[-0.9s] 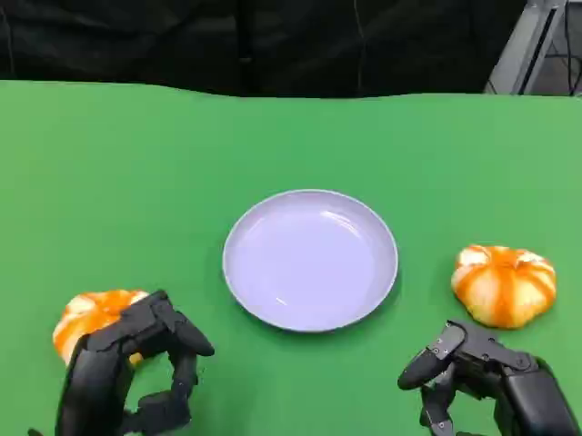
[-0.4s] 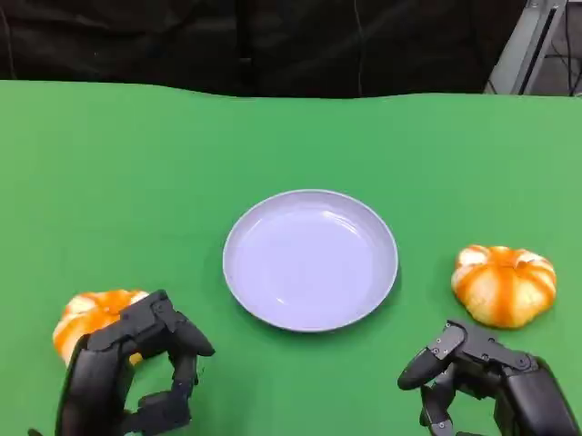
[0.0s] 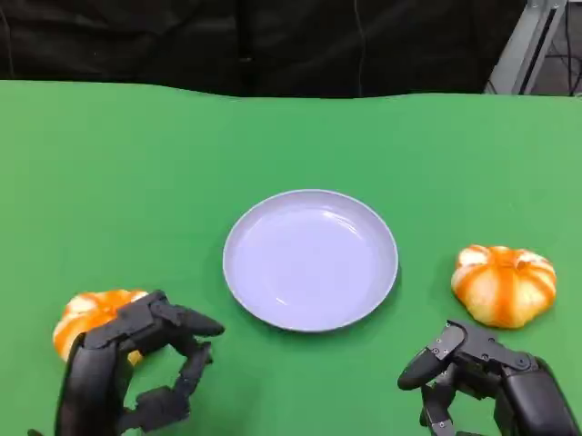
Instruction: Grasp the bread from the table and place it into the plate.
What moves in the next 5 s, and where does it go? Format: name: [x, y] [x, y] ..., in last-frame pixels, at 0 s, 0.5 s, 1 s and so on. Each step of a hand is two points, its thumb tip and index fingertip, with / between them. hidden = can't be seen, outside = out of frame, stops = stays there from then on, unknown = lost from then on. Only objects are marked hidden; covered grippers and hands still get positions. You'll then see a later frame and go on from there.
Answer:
orange striped bread bun: [108, 331] [108, 331] [108, 331] [131, 318] [161, 302] [214, 289] [274, 276] [311, 270] [315, 271] stops
left robot hand: [206, 345]/[224, 330] [192, 358]/[177, 255] [153, 356]/[149, 264] [166, 333]/[167, 266] [191, 304]/[195, 268] [236, 290]/[251, 245] [284, 281]/[313, 217] [301, 284]/[334, 209] [271, 305]/[294, 234] [240, 326]/[254, 258] [206, 337]/[230, 305]

